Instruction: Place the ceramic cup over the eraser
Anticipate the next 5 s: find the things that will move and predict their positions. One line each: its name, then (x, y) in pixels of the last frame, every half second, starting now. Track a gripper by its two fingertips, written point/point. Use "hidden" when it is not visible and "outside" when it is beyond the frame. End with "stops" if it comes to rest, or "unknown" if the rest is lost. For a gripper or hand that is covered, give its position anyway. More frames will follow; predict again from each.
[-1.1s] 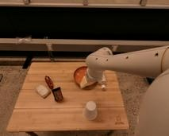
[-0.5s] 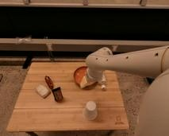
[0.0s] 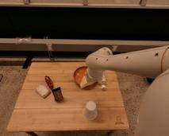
white ceramic cup: (91, 111) (91, 111) (91, 111) (91, 111) (91, 111) (91, 111) (91, 111) (91, 111) (91, 110) (92, 110) (89, 103)
robot's right gripper: (81, 87)/(98, 81) (81, 87)/(98, 81) (81, 87)/(98, 81) (81, 87)/(98, 81) (80, 95)/(98, 87) (81, 110)/(99, 101) (83, 108)/(101, 100) (83, 109)/(101, 102) (86, 109)/(96, 105) (91, 107)/(92, 107) (89, 102)/(90, 102)

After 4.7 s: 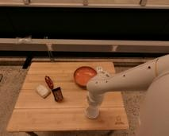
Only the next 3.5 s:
white ceramic cup: (92, 109) (87, 100) (75, 86) (63, 81) (58, 85) (58, 87) (59, 89) (60, 91)
robot's right gripper: (91, 106)/(92, 106) (87, 98)/(88, 97) (73, 82)/(75, 81) (60, 78)/(61, 77) (55, 83)/(56, 82) (52, 85)/(53, 84) (52, 91)/(57, 85) (52, 95)/(63, 82)

